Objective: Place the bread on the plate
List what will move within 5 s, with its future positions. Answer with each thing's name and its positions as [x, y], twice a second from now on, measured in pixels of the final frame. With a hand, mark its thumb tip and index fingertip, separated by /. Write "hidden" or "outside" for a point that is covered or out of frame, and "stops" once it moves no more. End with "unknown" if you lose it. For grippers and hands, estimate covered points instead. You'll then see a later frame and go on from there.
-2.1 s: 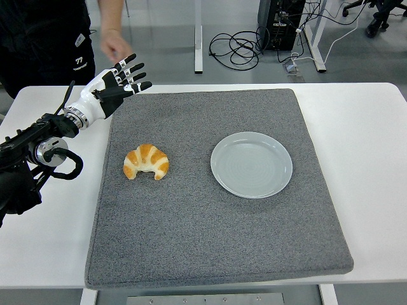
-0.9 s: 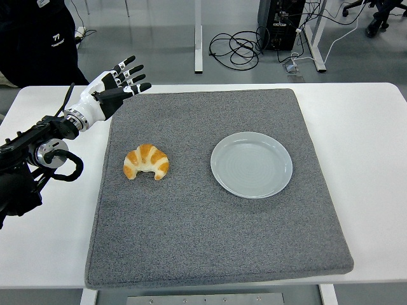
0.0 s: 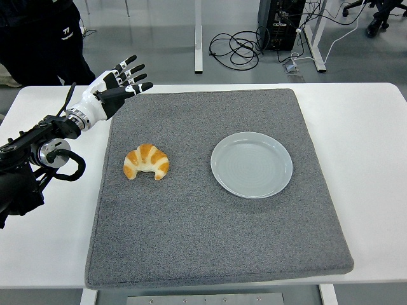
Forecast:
croissant bread: [146, 161] [146, 161] [146, 161] [146, 161] [146, 161] [146, 161] [146, 161] [146, 161] [147, 161] [148, 153] [140, 136]
white and black robot hand: [153, 85]/[136, 57] [151, 87]/[138, 51] [151, 90]/[155, 40] [144, 125]/[166, 68] [133, 160]/[159, 106] [134, 172]/[158, 119] [142, 173]/[161, 121] [149, 176]/[167, 126] [154, 174]/[169, 128] [154, 164]/[167, 134] [145, 146]/[159, 126]

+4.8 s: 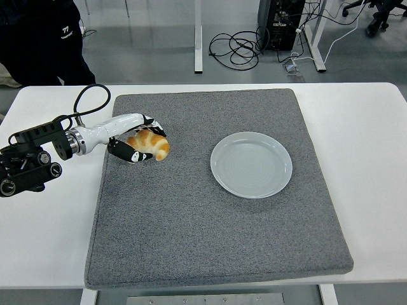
croissant bread: [148, 146] [132, 126] [151, 88] [201, 76] [233, 99] [230, 126] [230, 132] [235, 147] [237, 154] [237, 155] [238, 162]
white and black robot hand: [153, 156]/[166, 135] [137, 135]/[152, 116] [156, 99]/[173, 79] [205, 89]/[224, 69] [236, 110]/[255, 91] [233, 137]/[251, 119] [233, 143]/[250, 125] [238, 157]/[256, 140] [240, 164]/[258, 148] [240, 166]/[258, 149] [237, 171]/[260, 137]

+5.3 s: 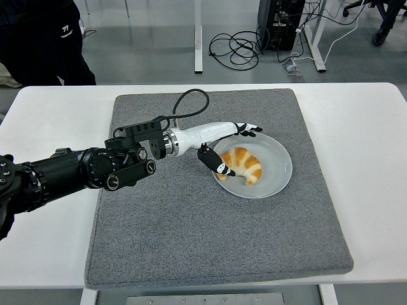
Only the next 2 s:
white and black robot hand: [235, 174]/[262, 130] [244, 155]/[265, 102] [249, 112]/[252, 55] [206, 65]/[193, 18] [169, 58]/[151, 25]

